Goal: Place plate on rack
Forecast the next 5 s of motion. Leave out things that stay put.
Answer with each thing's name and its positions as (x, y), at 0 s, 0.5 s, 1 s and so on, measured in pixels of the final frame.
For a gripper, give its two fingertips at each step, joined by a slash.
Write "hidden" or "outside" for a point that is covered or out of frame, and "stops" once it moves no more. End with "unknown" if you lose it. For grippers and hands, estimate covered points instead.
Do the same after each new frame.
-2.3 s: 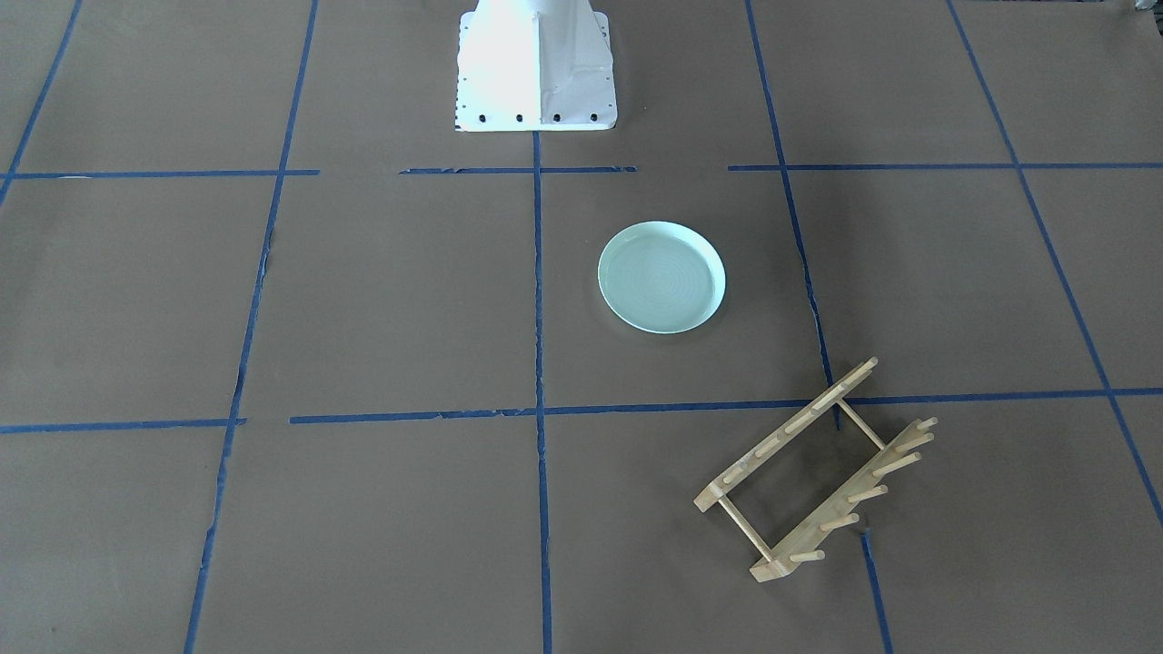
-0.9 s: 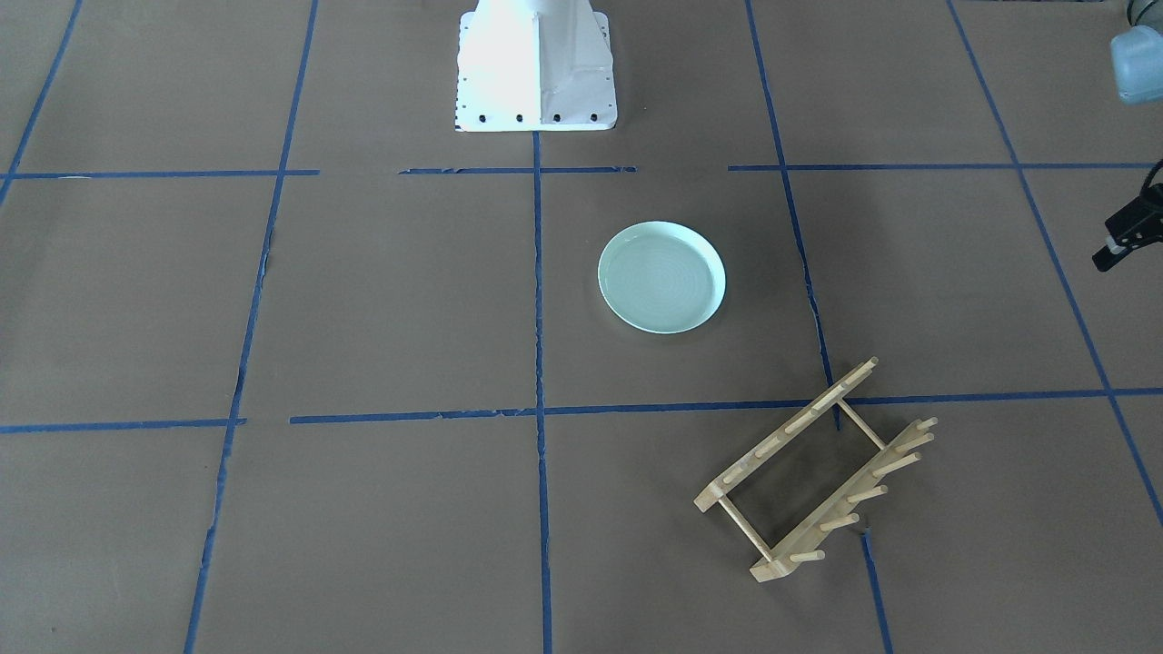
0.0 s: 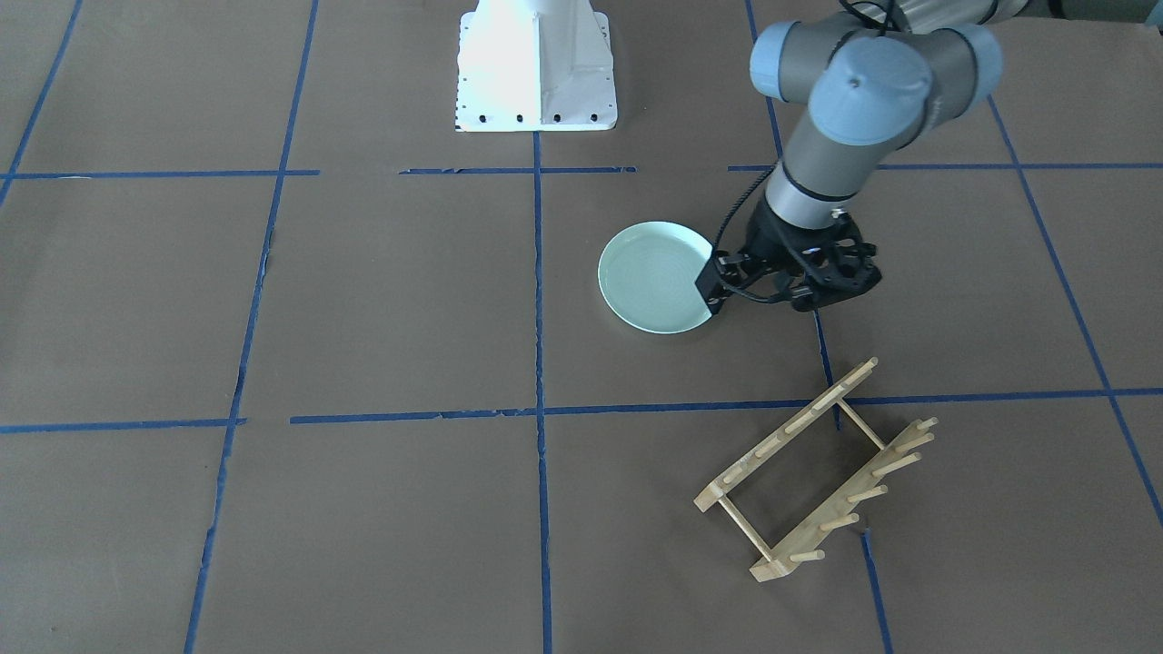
pale green plate: (661, 276) (661, 276) (661, 276) (663, 278) (665, 282) (668, 286) (660, 279) (696, 300) (777, 353) (822, 405) (845, 455)
robot's left gripper: (778, 290)/(716, 308) (680, 287)/(622, 312) (650, 283)/(594, 308) (644, 291)/(589, 316) (639, 295)/(593, 315) (618, 305)/(606, 310) (600, 290)/(599, 291) (586, 299)/(584, 299) (694, 344)/(691, 344) (849, 383)/(847, 383) (870, 453)/(869, 453)

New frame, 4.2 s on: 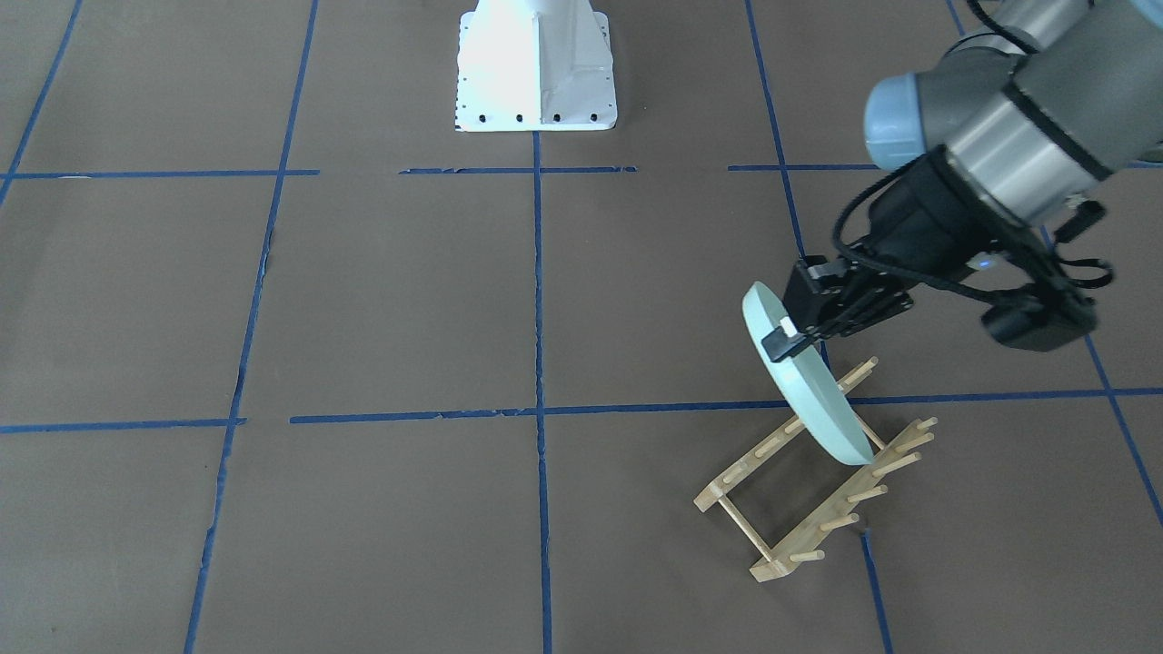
pale green plate: (807, 372) (830, 423) (854, 473) (866, 508) (851, 508) (837, 507) (822, 507) (807, 506) stops
robot's left gripper: (768, 354)/(766, 354) (859, 401)/(858, 401) (882, 476)/(881, 476) (849, 489)/(848, 489) (849, 474)/(849, 473) (835, 487)/(835, 487) (811, 488)/(810, 488) (803, 482)/(802, 482) (817, 461)/(796, 465) (881, 408)/(827, 416) (1043, 360)/(965, 357)

